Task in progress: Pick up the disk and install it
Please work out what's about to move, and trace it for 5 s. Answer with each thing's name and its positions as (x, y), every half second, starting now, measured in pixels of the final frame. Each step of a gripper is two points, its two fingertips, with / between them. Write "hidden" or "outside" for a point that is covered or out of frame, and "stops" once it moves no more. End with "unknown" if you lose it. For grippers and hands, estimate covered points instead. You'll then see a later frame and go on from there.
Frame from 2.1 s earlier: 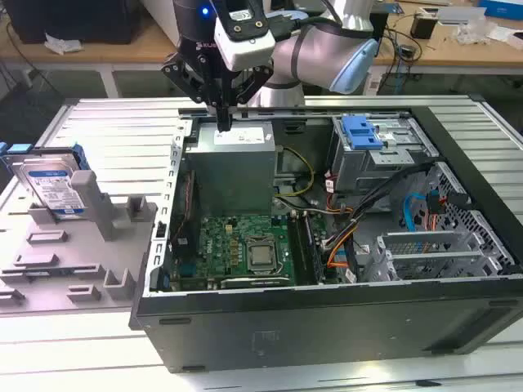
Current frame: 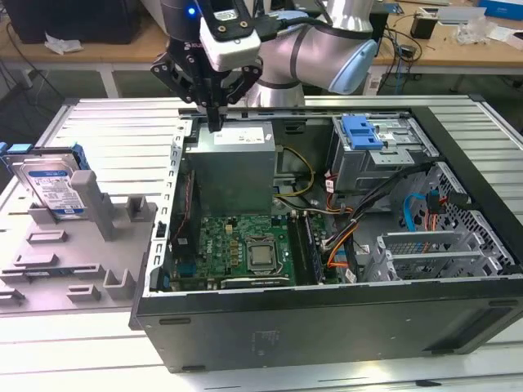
gripper: (218, 129)/(217, 129) (205, 129)/(205, 129) (194, 128)/(194, 128) (185, 126)/(185, 126) (175, 125)/(175, 125) (163, 124)/(163, 124) (148, 123)/(148, 123) (132, 123)/(131, 123) (115, 123)/(115, 123) (101, 123)/(100, 123) (83, 123)/(83, 123)

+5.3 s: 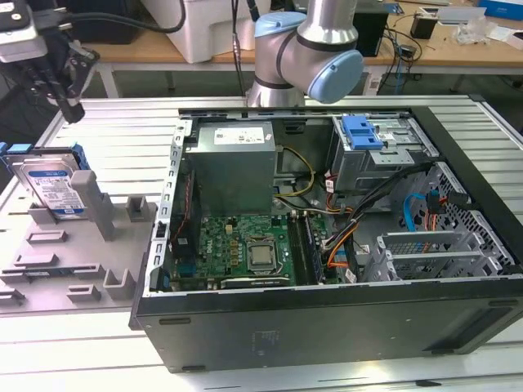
gripper: (75, 123)/(75, 123) (61, 123)/(61, 123) (44, 123)/(43, 123) (29, 123)/(29, 123) (14, 123)/(14, 123) stops

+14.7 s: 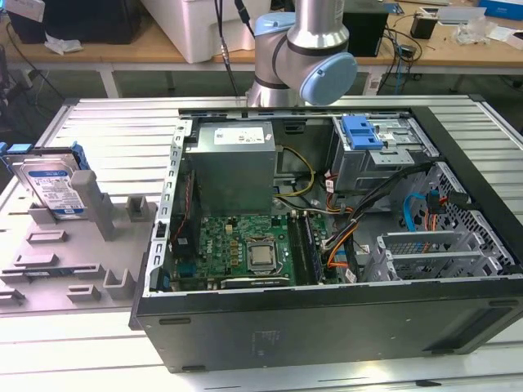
gripper: (6, 134)/(6, 134) (6, 134)/(6, 135) (10, 128)/(2, 140) stops

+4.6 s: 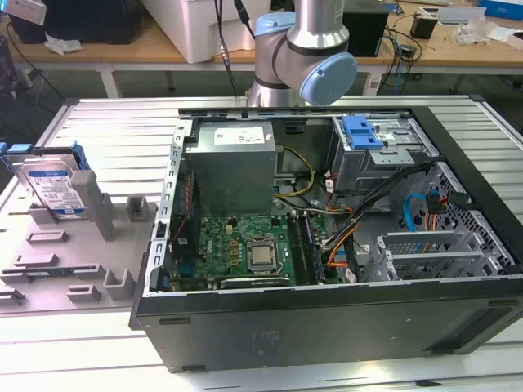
gripper: (13, 124)/outside (12, 128)/(2, 141) (13, 128)/(4, 141) (13, 128)/(4, 141) (11, 131)/(2, 144) (12, 132)/(3, 145) (13, 131)/(2, 147) (15, 132)/(4, 148) (17, 133)/(6, 148) (19, 134)/(8, 149) (21, 136)/(10, 151)

